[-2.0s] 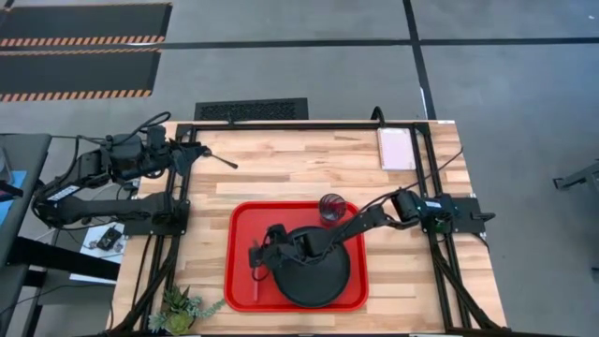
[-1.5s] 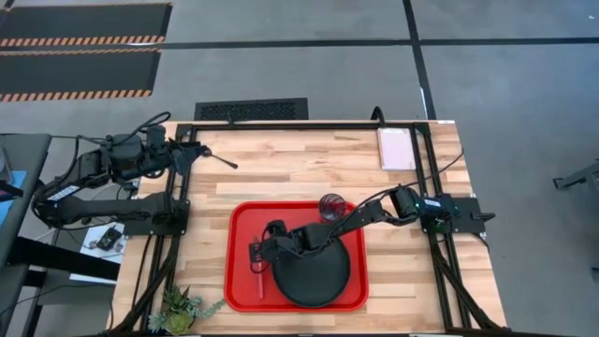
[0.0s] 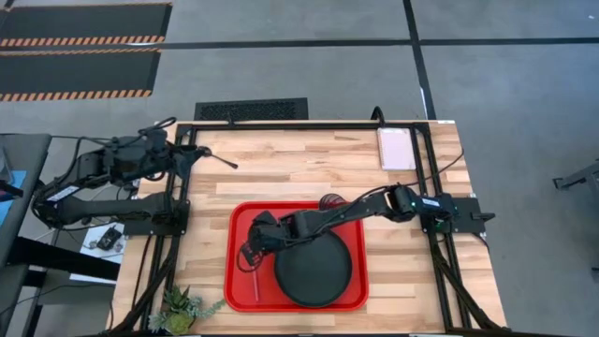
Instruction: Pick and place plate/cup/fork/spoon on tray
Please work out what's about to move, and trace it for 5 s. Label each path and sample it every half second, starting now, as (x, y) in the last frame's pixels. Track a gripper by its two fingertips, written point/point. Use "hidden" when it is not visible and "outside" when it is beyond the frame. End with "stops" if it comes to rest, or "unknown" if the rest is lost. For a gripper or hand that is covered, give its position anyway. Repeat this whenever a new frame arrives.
pink-handled fork: (253, 271) (253, 271) (253, 271) (253, 271) (253, 271) (254, 270) (258, 269) (261, 267) stops
robot's left gripper: (198, 147)/(205, 151) (202, 151)/(208, 156) (221, 206)/(221, 206) (234, 245)/(234, 245) (249, 247)/(249, 247) (251, 252)/(251, 252) (258, 251)/(258, 251) (266, 243)/(266, 243) (269, 239)/(269, 239) (255, 240)/(255, 240) (267, 245)/(267, 245)
robot's right gripper: (257, 248)/(258, 248) (253, 248)/(253, 248) (302, 223)/(303, 223) (339, 209)/(339, 209) (341, 210)/(341, 210) (341, 213)/(342, 212) (341, 213)/(342, 213) (340, 216)/(340, 216) (321, 226)/(322, 226) (316, 227)/(317, 227) (314, 227)/(315, 227)

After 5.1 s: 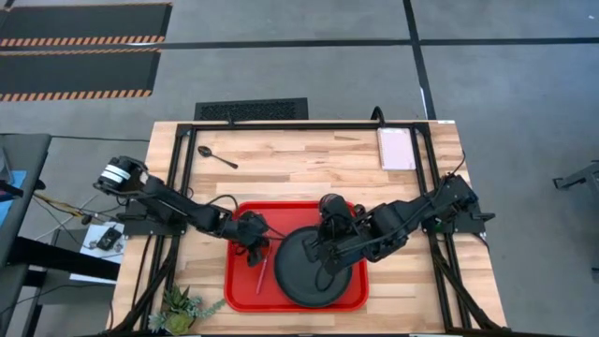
robot's left gripper: (269, 244)/(269, 244) (252, 236)/(252, 236) (232, 223)/(232, 223) (228, 216)/(228, 216) (228, 216)/(228, 216) (229, 215)/(229, 215) (229, 215)/(229, 215) (229, 214)/(229, 214) (229, 214)/(229, 214) (242, 234)/(242, 234) (256, 261)/(256, 261)
robot's right gripper: (314, 227)/(315, 227) (289, 239)/(291, 237) (266, 244)/(275, 238) (266, 243)/(274, 238) (269, 239)/(270, 238) (250, 237)/(250, 237) (251, 242)/(251, 242) (253, 242)/(259, 239) (259, 248)/(260, 248) (283, 234)/(283, 233) (313, 217)/(314, 217)

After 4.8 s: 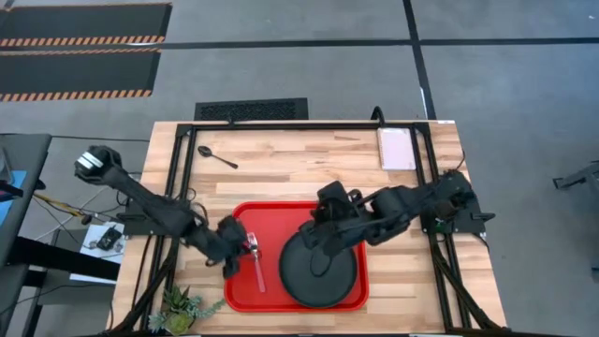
robot's left gripper: (250, 251)/(250, 251) (262, 264)/(262, 264) (260, 261)/(260, 261) (260, 263)/(260, 263) (255, 266)/(255, 266) (235, 245)/(235, 245) (235, 239)/(235, 239) (239, 234)/(239, 234) (249, 229)/(249, 229) (237, 219)/(237, 219) (239, 226)/(239, 226)

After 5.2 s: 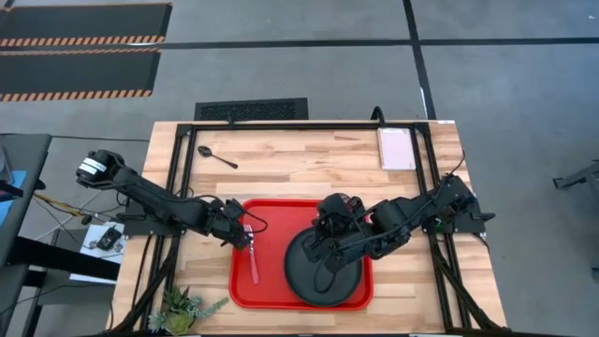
robot's left gripper: (242, 226)/(242, 226) (252, 223)/(252, 223) (243, 222)/(243, 222) (246, 225)/(246, 225) (246, 223)/(246, 223) (224, 169)/(226, 170) (220, 160)/(229, 156) (220, 163)/(227, 156) (221, 164)/(227, 157) (218, 161)/(222, 156) (219, 160)/(219, 160)
robot's right gripper: (312, 222)/(312, 221) (312, 224)/(313, 223) (312, 224)/(313, 224) (313, 227)/(314, 226) (313, 227)/(314, 226) (309, 217)/(312, 215) (306, 200)/(311, 196) (308, 188)/(313, 184) (314, 183)/(320, 179) stops

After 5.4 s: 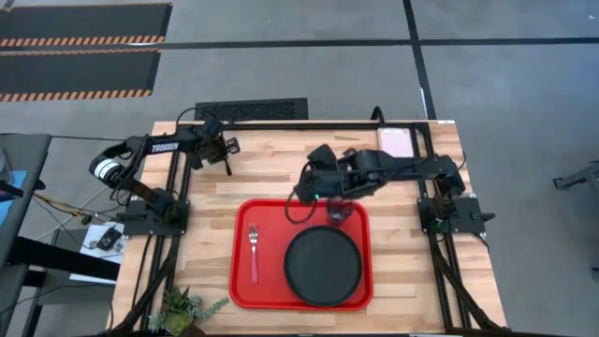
dark metal spoon: (224, 154) (230, 158) (236, 161) (242, 171) (247, 183) (250, 188) (255, 190) (266, 198) (266, 222) (267, 246) (267, 255)
robot's left gripper: (226, 160)/(226, 160) (233, 158)/(233, 158) (236, 161)/(236, 161) (244, 178)/(244, 178) (248, 192)/(248, 192) (250, 195)/(250, 195) (251, 193)/(251, 193) (243, 201)/(246, 203) (237, 190)/(241, 192) stops
robot's right gripper: (312, 172)/(317, 169) (293, 153)/(297, 151) (257, 153)/(265, 151) (250, 161)/(257, 159) (251, 168)/(258, 166) (255, 170)/(259, 169) (256, 171)/(256, 171) (263, 180)/(263, 180) (260, 220)/(260, 220) (262, 227)/(262, 227) (261, 230)/(261, 230)

